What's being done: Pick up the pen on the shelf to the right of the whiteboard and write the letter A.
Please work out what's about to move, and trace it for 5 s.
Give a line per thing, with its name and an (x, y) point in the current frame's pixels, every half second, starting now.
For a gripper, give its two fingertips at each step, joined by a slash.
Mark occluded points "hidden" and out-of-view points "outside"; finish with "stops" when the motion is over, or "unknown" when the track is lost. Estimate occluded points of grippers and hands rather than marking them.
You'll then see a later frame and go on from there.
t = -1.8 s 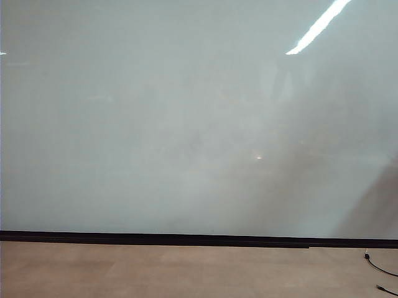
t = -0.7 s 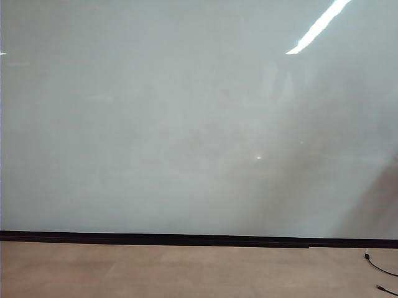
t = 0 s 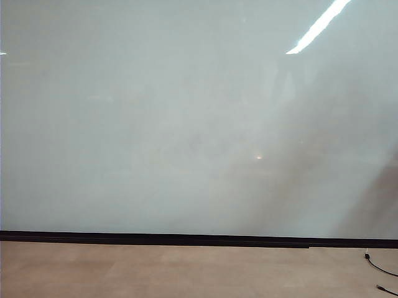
white marker pen with black tip: hidden hidden hidden hidden hidden hidden hidden hidden hidden (369, 67) (314, 72)
robot's right gripper: outside outside outside outside outside outside outside outside outside outside (315, 61)/(319, 59)

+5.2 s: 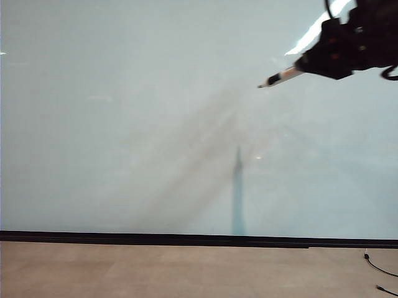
white marker pen with black tip: (289, 74) (231, 96) (221, 91) (224, 85) (227, 87) (228, 84) (235, 68) (244, 51) (251, 36) (254, 17) (256, 21)
robot's right gripper: (296, 65)/(299, 64) (235, 86)/(238, 85) (223, 81)/(226, 80) (225, 76)/(228, 75) (229, 78)/(232, 76) (230, 73)/(233, 71) (237, 58)/(240, 57) (246, 40)/(249, 38) (255, 20)/(258, 18) (259, 3)/(262, 2) (265, 5)/(270, 5)

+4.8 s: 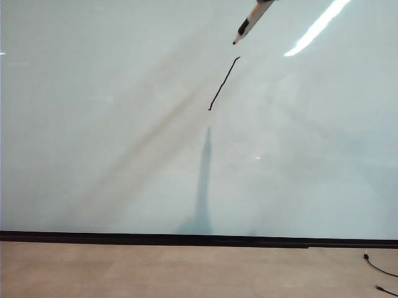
white marker pen with black tip: (256, 13) (255, 31) (254, 42) (257, 43) (259, 44) (260, 50) (260, 56) (266, 68) (269, 74) (273, 82) (278, 90)
robot's right gripper: outside (255, 14)/(260, 15) (256, 33)/(260, 34) (261, 35)/(265, 36) (263, 35)/(267, 36) (264, 42)/(269, 43) (265, 48)/(269, 50) (268, 59)/(272, 60) (272, 66)/(276, 67) (275, 72)/(279, 73) (281, 79)/(285, 80)

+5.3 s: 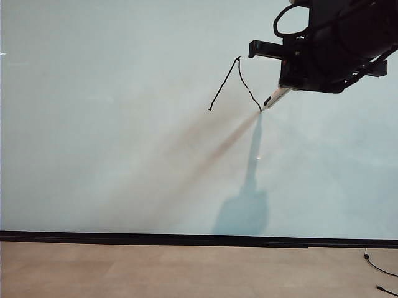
white marker pen with black tip: (280, 93) (259, 79) (238, 68) (224, 68) (225, 67) (236, 64) (250, 62) (260, 60) (266, 47) (305, 39) (373, 59)
robot's right gripper: (283, 84)/(287, 85) (275, 67)/(280, 68) (237, 50)/(241, 51) (225, 59)/(229, 59) (228, 58)/(232, 58) (235, 56)/(239, 55) (251, 53)/(255, 53) (260, 50)/(264, 50) (247, 36)/(252, 36) (334, 11)/(339, 11) outside

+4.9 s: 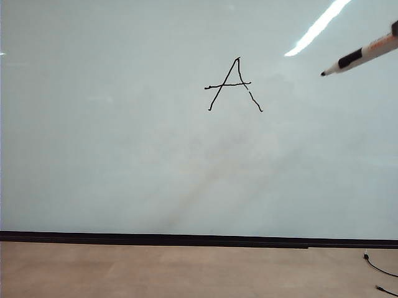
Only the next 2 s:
white marker pen with black tip: (377, 48) (366, 97) (393, 109) hidden hidden
robot's right gripper: outside (385, 74)/(390, 74) outside outside outside

